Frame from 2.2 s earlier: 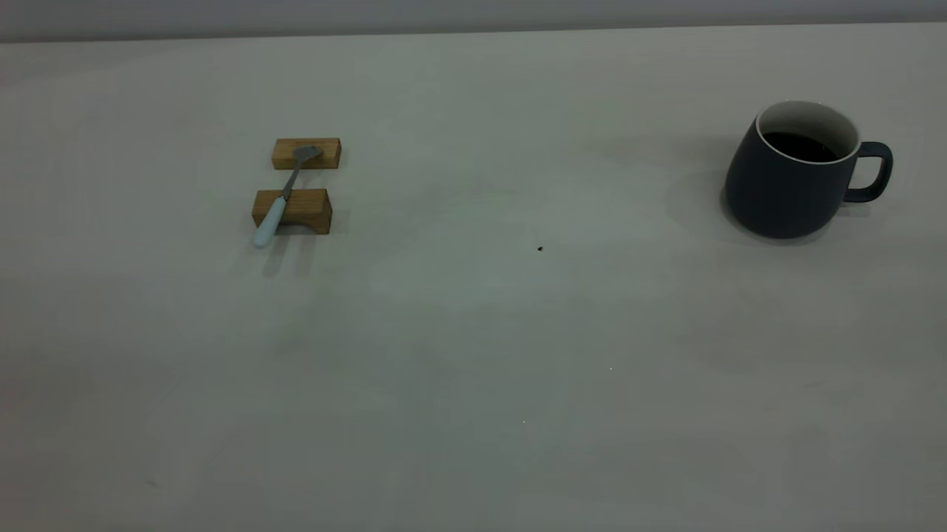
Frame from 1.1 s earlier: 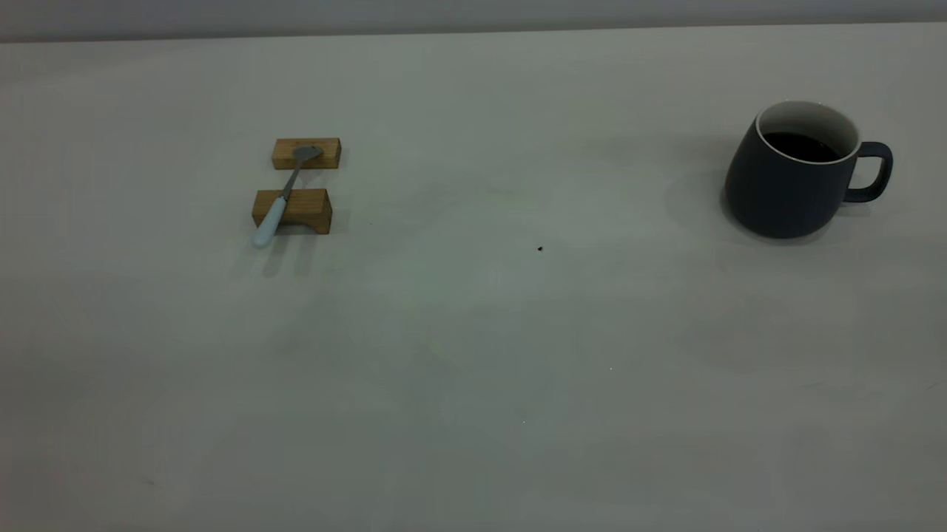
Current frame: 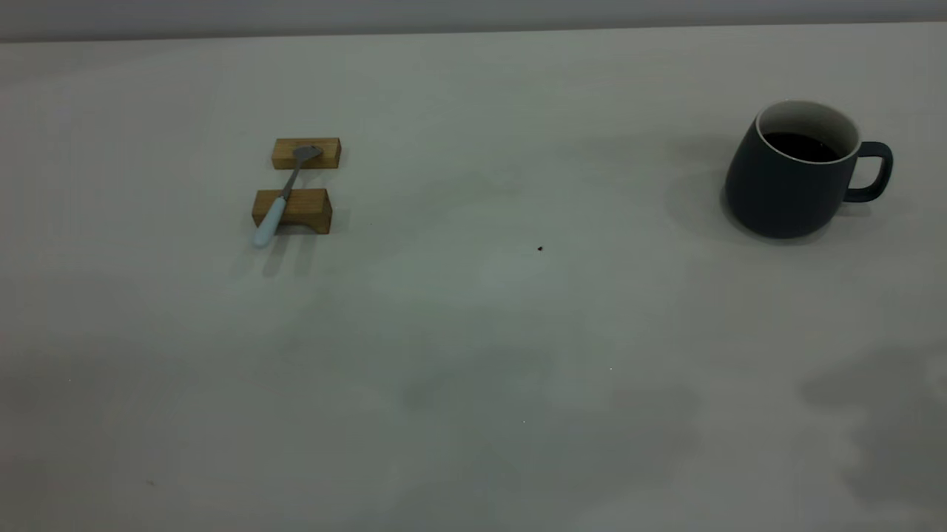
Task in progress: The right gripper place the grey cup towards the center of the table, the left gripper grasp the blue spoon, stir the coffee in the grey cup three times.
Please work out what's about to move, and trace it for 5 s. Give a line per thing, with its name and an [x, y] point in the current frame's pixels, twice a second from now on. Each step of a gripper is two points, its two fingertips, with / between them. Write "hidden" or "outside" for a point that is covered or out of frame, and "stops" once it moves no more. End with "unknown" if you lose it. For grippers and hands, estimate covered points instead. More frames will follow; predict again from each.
dark grey cup: [800, 170] [800, 170] [800, 170] [794, 168] [755, 161] [620, 156] [533, 161] stops
robot's right gripper: outside [905, 98]/[946, 54] [889, 146]/[896, 102] [886, 173]/[891, 127] [817, 189]/[821, 144] [675, 198]/[676, 151] [581, 177]/[581, 128] [611, 72]/[635, 46] outside outside outside

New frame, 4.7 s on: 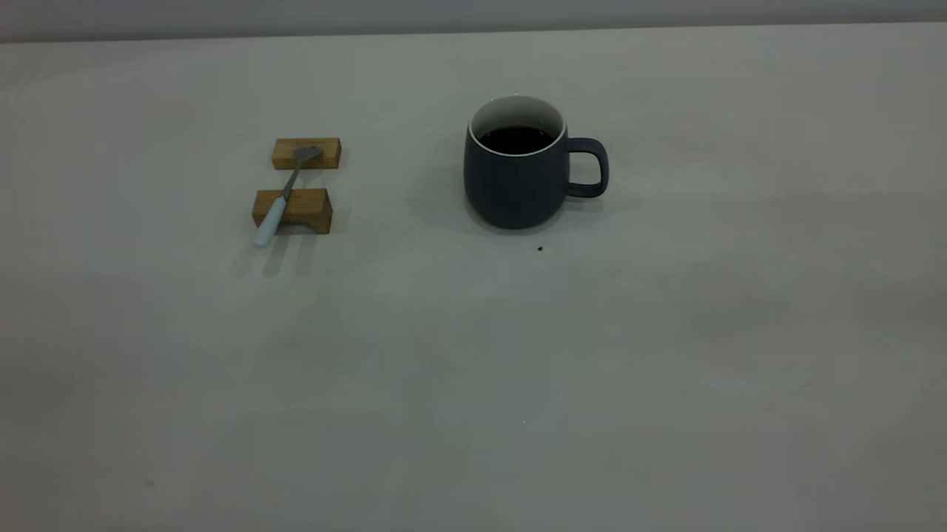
robot's left gripper: outside outside outside outside outside outside outside/[77, 148] [163, 189]/[234, 183] [214, 218]/[279, 213] [232, 247]/[295, 243] [250, 246]/[305, 242]

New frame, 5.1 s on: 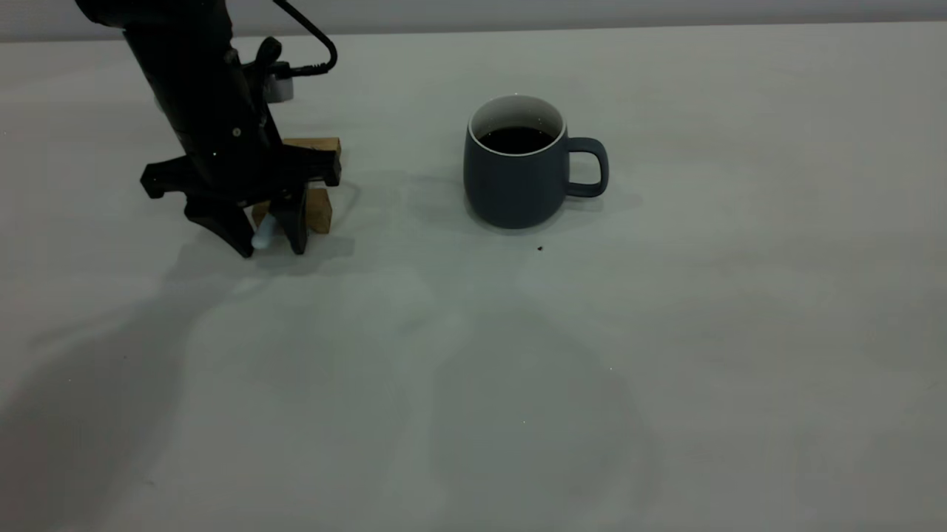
blue-handled spoon: [286, 197] [280, 197] [322, 106] hidden hidden [497, 12] [513, 58] [513, 94] [511, 100] [522, 118] [540, 117]
robot's left gripper: [250, 249]/[301, 246] [270, 245]/[284, 245] [327, 163]/[342, 159] outside outside outside outside [557, 58]/[551, 52] [587, 59]/[581, 53] [588, 82]/[583, 76] [583, 67]/[577, 61]

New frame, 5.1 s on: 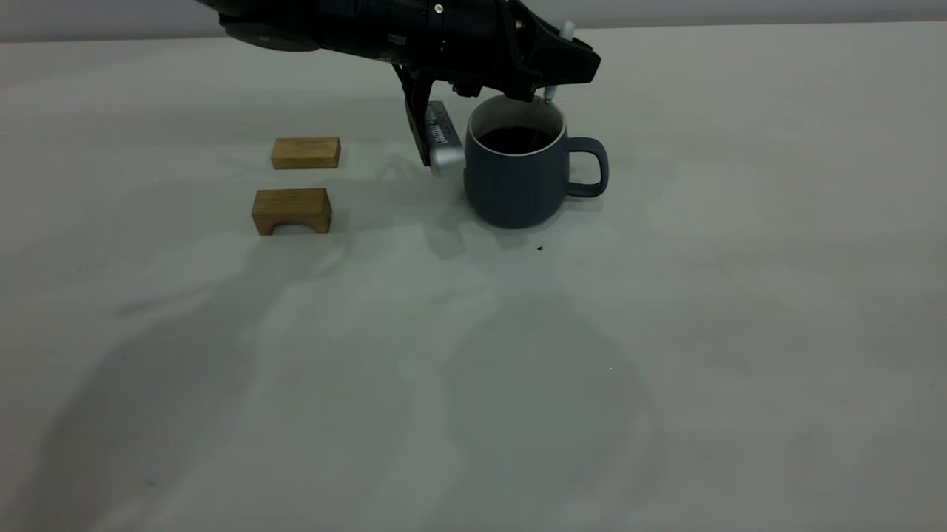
blue-handled spoon: [545, 115] [500, 132] [531, 120] [523, 129] [524, 136] [534, 137] stops
robot's left gripper: [593, 67]/[588, 61] [548, 95]/[546, 89] [577, 70]/[572, 65] [571, 81]/[567, 75] [568, 103]/[563, 93] [549, 88]/[546, 55] [334, 94]/[382, 57] outside outside outside outside

